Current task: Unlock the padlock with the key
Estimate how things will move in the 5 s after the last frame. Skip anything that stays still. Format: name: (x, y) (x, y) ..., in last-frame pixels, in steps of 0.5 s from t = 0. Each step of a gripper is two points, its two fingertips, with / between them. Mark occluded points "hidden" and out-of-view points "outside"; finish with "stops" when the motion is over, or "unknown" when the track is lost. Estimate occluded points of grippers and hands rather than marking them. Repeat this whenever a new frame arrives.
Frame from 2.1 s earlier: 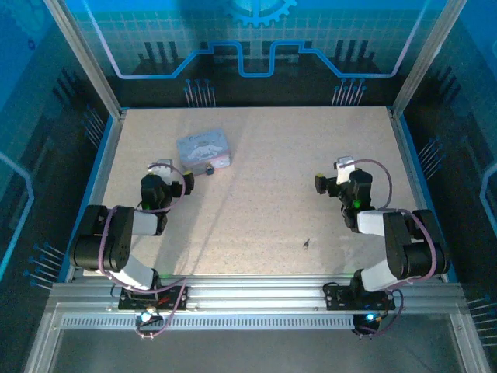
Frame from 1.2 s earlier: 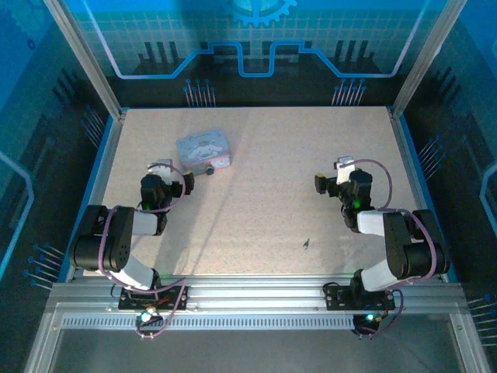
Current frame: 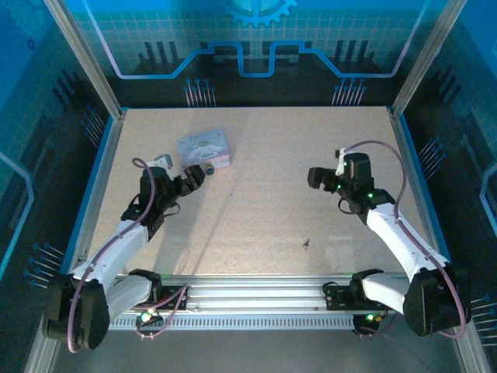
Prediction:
small metal key: (306, 244) (306, 244) (306, 244) hidden hidden hidden hidden hidden hidden hidden (278, 218)
robot's left gripper: (178, 180)/(199, 169) (217, 198)/(238, 191) (238, 211)/(259, 206) stops
robot's right gripper: (314, 172)/(340, 175) (309, 210)/(331, 212) (302, 243)/(320, 244) (301, 242)/(319, 245) (301, 245)/(318, 247) (302, 245)/(315, 245) (300, 243)/(313, 244) (302, 245)/(311, 245) (304, 244)/(308, 244) (305, 241)/(306, 241) (290, 232)/(291, 232)

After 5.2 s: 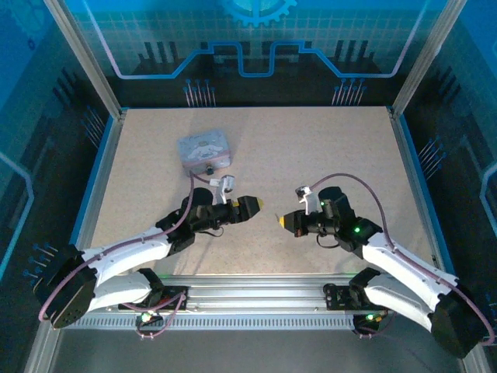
small metal key: (278, 218) (271, 212) (270, 211) (272, 211) (271, 211) (270, 212) (270, 213) (273, 215) (276, 217) (282, 221) (286, 223)
robot's left gripper: (251, 206)/(262, 203) (267, 207)/(272, 206) (271, 204)/(272, 204) (271, 204)/(271, 204) (271, 204)/(272, 204) (271, 204)/(272, 204) (271, 204)/(271, 204) (270, 204)/(270, 204) (253, 201)/(264, 201) (217, 170)/(241, 168) (220, 144)/(246, 145)
robot's right gripper: (281, 220)/(282, 219) (275, 212)/(275, 212) (274, 211)/(274, 211) (276, 211)/(278, 210) (274, 211)/(276, 210) (271, 214)/(273, 213) (271, 213)/(271, 213) (273, 213)/(273, 213) (278, 219)/(278, 219) (285, 225)/(286, 225) (288, 226)/(289, 226)

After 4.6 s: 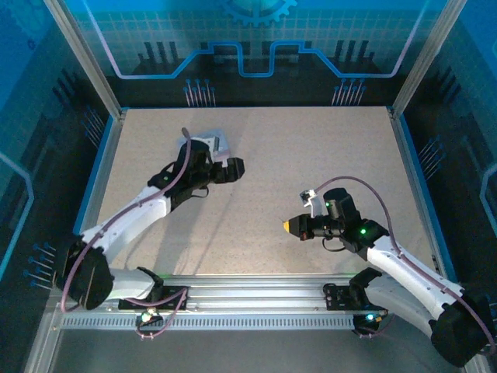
small metal key: (283, 222) (287, 224) (290, 224) (293, 223) (296, 222) (299, 221) (305, 222) (310, 224) (308, 223) (301, 219) (287, 210)
light blue and pink tin box: (203, 152) (203, 152) (203, 152) (209, 155) (216, 159) (224, 164) (241, 176) (259, 187) (262, 190) stops
small padlock: hidden (210, 169) (210, 169) hidden hidden hidden hidden hidden hidden hidden (250, 207)
robot's left gripper: (215, 167)/(240, 165) (221, 142)/(246, 144) (224, 144)/(249, 148) (222, 147)/(246, 151) (224, 154)/(248, 158) (243, 172)/(267, 179) (265, 195)/(289, 205) (275, 199)/(299, 210) (272, 194)/(296, 204) (239, 191)/(263, 198) (228, 200)/(245, 203)
robot's right gripper: (286, 225)/(286, 225) (289, 227)/(289, 227) (292, 228)/(293, 228) (292, 228)/(293, 228) (293, 227)/(294, 227) (304, 224)/(304, 224) (311, 227)/(312, 227) (314, 228)/(314, 228) (311, 226)/(312, 226) (304, 222)/(304, 222) (285, 207)/(286, 207)

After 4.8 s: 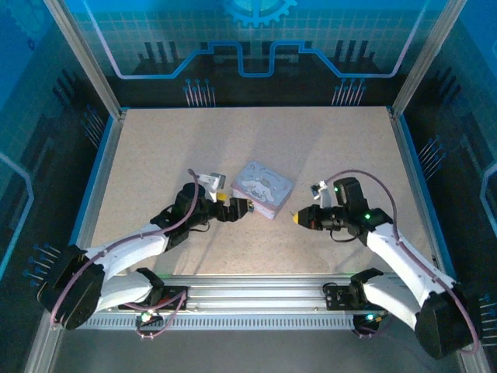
small metal key: (293, 214) (280, 203) (266, 191) (261, 187) (261, 188) (262, 188) (262, 188) (262, 188) (263, 190) (271, 200) (277, 209)
robot's left gripper: (226, 196)/(247, 201) (231, 205)/(246, 208) (234, 208)/(248, 210) (239, 207)/(253, 209) (245, 207)/(258, 210) (251, 212)/(263, 214) (252, 209)/(262, 209) stops
robot's right gripper: (295, 218)/(296, 218) (271, 194)/(272, 194) (264, 189)/(264, 190) (263, 192)/(263, 192) (263, 192)/(263, 192) (263, 192)/(263, 192) (263, 191)/(263, 191) (263, 191)/(263, 191) (263, 191)/(263, 191) (271, 188)/(271, 188) (283, 219)/(283, 219)

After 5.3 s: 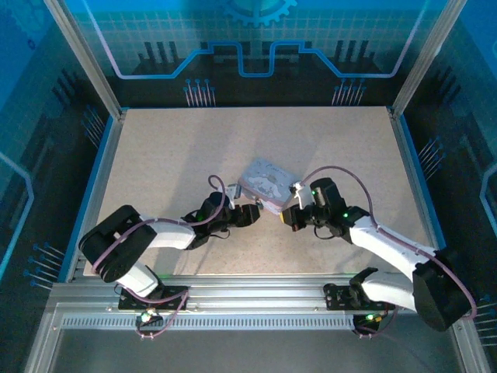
small metal key: (280, 212) (270, 190) (272, 191) (273, 191) (273, 191) (273, 191) (273, 191) (278, 194) (283, 217) (280, 223) (279, 222)
small padlock: (259, 204) (257, 204) (257, 204) (257, 203) (258, 202) (260, 201) (263, 201) (264, 203) (267, 206) stops
robot's left gripper: (249, 211)/(259, 210) (244, 208)/(258, 209) (248, 205)/(262, 207) (252, 201)/(265, 204) (255, 201)/(264, 204) (257, 202)/(265, 204) (260, 203)/(265, 203) (261, 207)/(265, 206) (262, 211)/(266, 209) (264, 213)/(268, 211) (266, 213)/(269, 212)
robot's right gripper: (282, 215)/(282, 214) (272, 193)/(272, 193) (274, 195)/(275, 195) (275, 194)/(275, 194) (275, 194)/(275, 194) (275, 194)/(275, 194) (274, 194)/(275, 194) (280, 191)/(281, 191) (286, 221)/(286, 220) (281, 226)/(281, 225) (280, 225)/(280, 225)

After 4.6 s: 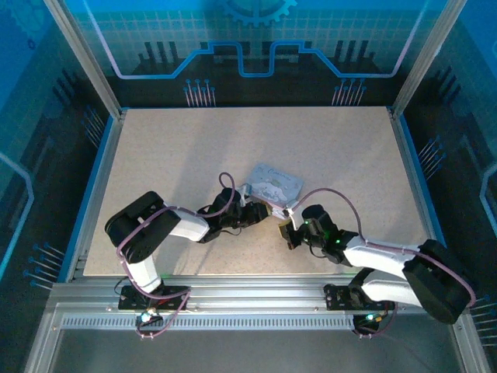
small metal key: (280, 224) (279, 221) (278, 219) (277, 217) (276, 217) (275, 215) (275, 214) (275, 212) (275, 209) (274, 206) (273, 204)
robot's right gripper: (280, 226)/(281, 226) (279, 224)/(280, 224) (278, 222)/(279, 221) (278, 222)/(278, 221) (276, 221)/(277, 221) (276, 220)/(277, 219) (276, 218)/(276, 218) (275, 216)/(275, 215) (275, 213)/(275, 213) (275, 210)/(275, 210) (273, 208)/(274, 208)

